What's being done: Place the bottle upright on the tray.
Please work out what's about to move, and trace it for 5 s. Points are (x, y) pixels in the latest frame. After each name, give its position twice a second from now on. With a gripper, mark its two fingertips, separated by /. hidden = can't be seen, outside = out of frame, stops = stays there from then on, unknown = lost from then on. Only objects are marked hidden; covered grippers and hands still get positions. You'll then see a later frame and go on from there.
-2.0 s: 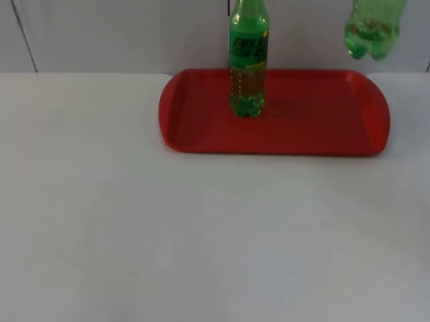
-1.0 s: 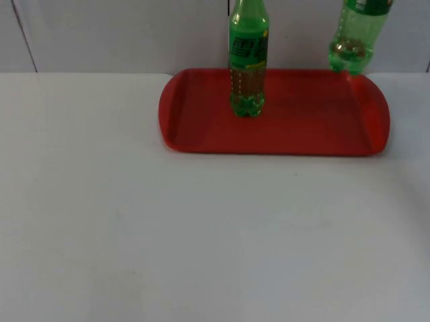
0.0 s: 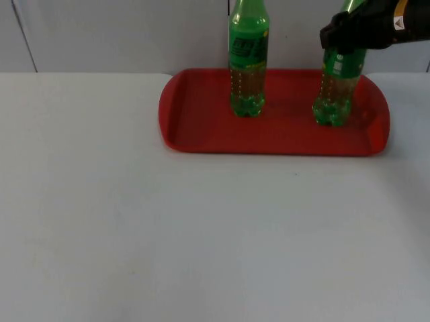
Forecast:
robot's right gripper: (325, 36)/(352, 28) (325, 36)/(352, 27) (320, 38)/(356, 26) (316, 40)/(360, 25) (334, 43)/(383, 33) (331, 52)/(380, 42) (329, 61)/(380, 51) (335, 103)/(386, 89) (352, 114)/(406, 101) (408, 85)/outside outside

